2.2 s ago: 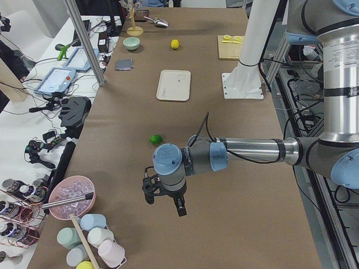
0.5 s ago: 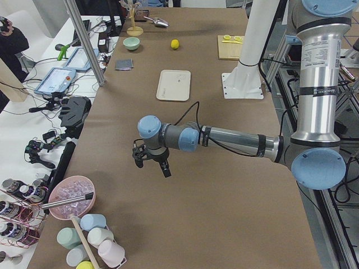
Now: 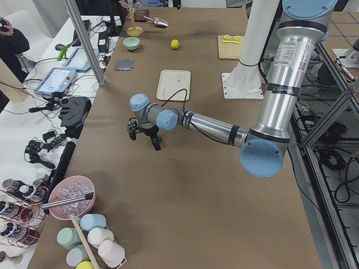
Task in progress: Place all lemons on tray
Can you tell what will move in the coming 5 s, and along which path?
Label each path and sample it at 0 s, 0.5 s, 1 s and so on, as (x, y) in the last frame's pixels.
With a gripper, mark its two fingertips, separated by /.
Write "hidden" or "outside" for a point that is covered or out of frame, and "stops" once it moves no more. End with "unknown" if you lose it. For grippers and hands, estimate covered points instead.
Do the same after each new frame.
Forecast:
green lime: (156, 139) (156, 139) (156, 139) (156, 139) (156, 137) (155, 124) (155, 111) (157, 100) (161, 90) (164, 83) (167, 85)
robot's left gripper: (159, 150)/(156, 137) (155, 143)/(154, 130) (157, 141)/(157, 129) (157, 145)/(157, 133) (157, 143)/(157, 136) (157, 134)/(156, 128) (157, 116)/(157, 110) (157, 99)/(156, 93) (159, 87)/(158, 82) (169, 86)/(167, 82) (172, 88)/(169, 84)
robot's right gripper: (179, 10)/(177, 5) (180, 22)/(176, 18) (180, 30)/(173, 27) (177, 36)/(169, 33) (177, 40)/(169, 38) (178, 42)/(169, 40) (177, 44)/(168, 42) (178, 45)/(169, 44) stops

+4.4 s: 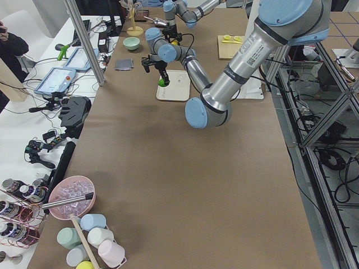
green lime: (163, 82) (166, 84) (169, 86) (169, 88) stops
yellow lemon: (175, 44) hidden hidden hidden (162, 51) (166, 57) (169, 64) (171, 68) (173, 70) stops
robot's left gripper: (167, 85)/(164, 81) (172, 88)/(169, 84) (173, 88)/(169, 84) (177, 89)/(170, 82) (173, 100)/(171, 91) (161, 124)/(162, 113) (157, 159)/(159, 145) (155, 186)/(157, 168) (177, 198)/(177, 178) (183, 200)/(182, 180) (182, 205)/(183, 184)
robot's right gripper: (179, 46)/(170, 45) (177, 46)/(171, 45) (171, 46)/(164, 45) (164, 48)/(157, 47) (166, 54)/(160, 52) (168, 61)/(165, 58) (170, 67)/(168, 64) (171, 72)/(170, 69) (173, 74)/(171, 70) (172, 72)/(169, 68) (164, 62)/(162, 58)

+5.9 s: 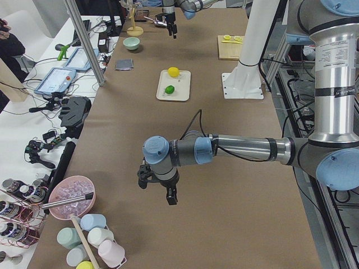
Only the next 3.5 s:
robot's right gripper: (175, 39)/(171, 36) (180, 26)/(177, 22) (180, 17)/(179, 12) (181, 10)/(181, 5) (179, 7)/(180, 2) stops

